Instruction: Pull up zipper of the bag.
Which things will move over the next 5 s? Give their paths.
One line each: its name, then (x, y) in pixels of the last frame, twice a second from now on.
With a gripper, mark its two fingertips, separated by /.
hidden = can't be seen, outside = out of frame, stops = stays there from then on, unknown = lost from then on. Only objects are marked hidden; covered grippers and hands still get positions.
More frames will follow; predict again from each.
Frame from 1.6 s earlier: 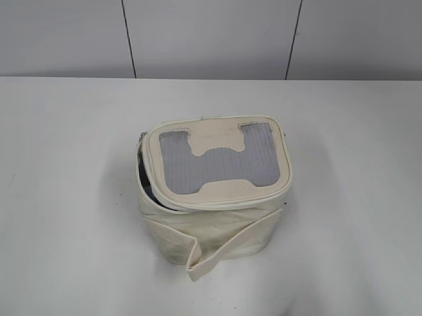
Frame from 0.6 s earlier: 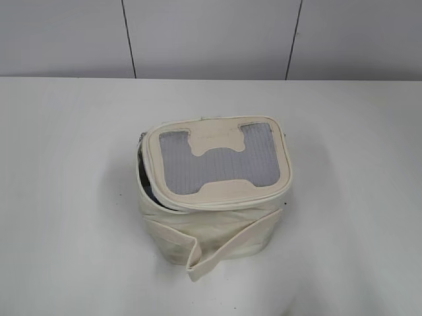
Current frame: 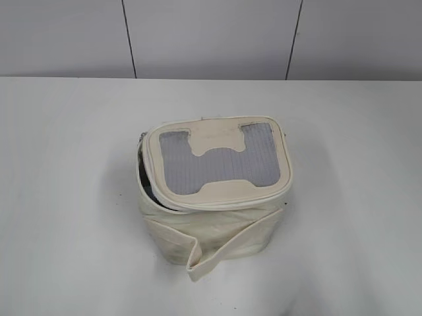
metal ring zipper pull: (141, 140) (141, 140) (141, 140) (141, 140) (141, 140) (141, 140) (138, 142) (132, 145) (129, 143) (133, 147) (134, 148)
robot's left gripper: outside outside outside (2, 109)/(26, 107) (50, 151)/(72, 148) (57, 158)/(78, 154) (59, 156)/(80, 152) (60, 156)/(80, 152) (60, 157)/(81, 152) (81, 155)/(102, 156) (97, 134)/(118, 142)
robot's right gripper: outside outside outside (399, 136)/outside (272, 63)/(288, 46) (164, 90)/(178, 72) (166, 110)/(179, 91) (169, 140)/(180, 122) (172, 140)/(174, 137) stops

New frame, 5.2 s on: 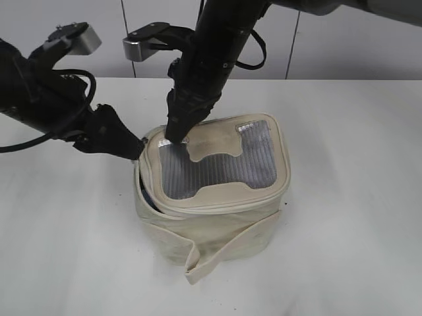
metal ring zipper pull: (134, 148) (134, 150) (136, 154) (137, 153) (138, 152) (136, 149) (133, 148) (129, 152) (128, 168) (129, 177) (143, 197)
robot's left gripper: (119, 143)/(137, 151) (126, 142)/(138, 148) (130, 149)/(130, 149) (119, 168)/(119, 168) (110, 165)/(124, 177) (127, 155)/(139, 167) (133, 156)/(134, 156) (123, 164)/(124, 164) (114, 195)/(114, 195) (113, 197)/(113, 197) (137, 220)/(137, 220)

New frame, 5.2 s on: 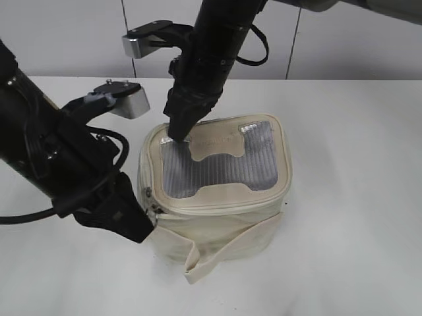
metal ring zipper pull: (152, 209) (169, 232) (201, 232) (229, 232) (233, 234) (227, 238) stops
robot's left gripper: (143, 232)/(143, 232) (165, 266)/(165, 266) (216, 253)/(216, 253) (259, 244)/(259, 244) (258, 257)/(258, 257) (224, 225)/(243, 249) (149, 164)/(172, 187) (92, 102)/(121, 117) (142, 83)/(168, 95) (215, 93)/(235, 103) (238, 120)/(257, 127)
robot's right gripper: (177, 134)/(179, 132) (177, 134)/(179, 132) (176, 134)/(177, 132) (175, 134)/(177, 132) (175, 134)/(176, 133) (170, 134)/(179, 127) (168, 133)/(180, 125) (174, 102)/(199, 87) (246, 81)/(274, 74) (310, 110)/(339, 105) (333, 137)/(364, 132)

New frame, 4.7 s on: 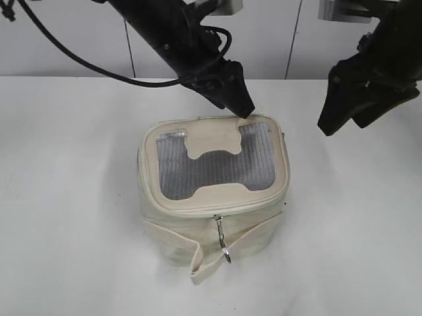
metal ring zipper pull: (223, 240) (226, 238) (229, 237) (223, 238) (219, 240) (215, 243) stops
metal ring zipper pull: (284, 141) hidden hidden hidden hidden hidden hidden hidden (286, 164) hidden hidden
robot's left gripper: (228, 102)/(247, 111) (250, 130)/(269, 136) (260, 135)/(271, 140) (261, 138)/(266, 141) stops
robot's right gripper: (324, 127)/(354, 122) (332, 136)/(363, 131) (331, 136)/(362, 131) (331, 136)/(362, 131) (326, 178)/(355, 169) (306, 173)/(332, 161) (286, 178)/(308, 168) (274, 174)/(290, 167) (284, 171)/(284, 171) (299, 188)/(300, 188) (290, 183)/(307, 177)

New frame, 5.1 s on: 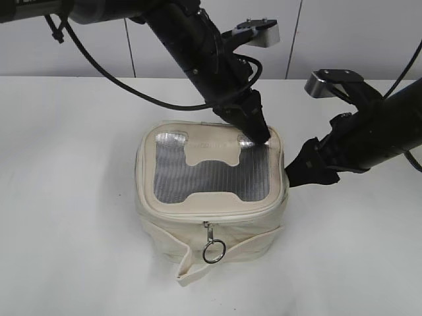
metal ring zipper pull: (213, 244) (213, 244) (213, 244) (213, 244) (212, 245) (211, 246) (209, 248) (205, 248) (200, 246) (196, 243) (191, 243)
metal ring zipper pull: hidden hidden (284, 163) (286, 167) (289, 171) (294, 177) (296, 190) (279, 225) (239, 241) (200, 241) (203, 242)
robot's right gripper: (286, 181)/(306, 174) (275, 175)/(291, 167) (277, 169)/(277, 169) (286, 181)/(286, 181) (289, 189)/(289, 189) (301, 190)/(302, 190) (310, 202)/(311, 202) (286, 244)/(287, 244) (246, 277)/(246, 276) (186, 253)/(186, 253) (163, 246)/(163, 246)

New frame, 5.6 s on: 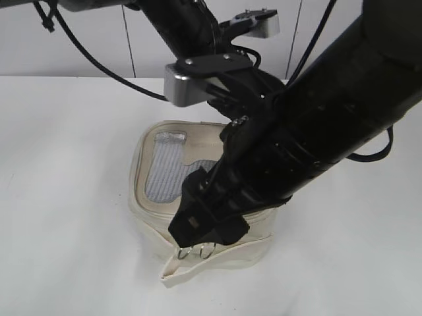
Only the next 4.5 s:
robot's left gripper: (254, 130)/(262, 136) (229, 66)/(243, 77) (105, 16)/(126, 23) outside outside outside stops
robot's right gripper: (178, 237)/(214, 208) (242, 192)/(281, 172) (322, 141)/(364, 133) (408, 131)/outside outside outside outside stops

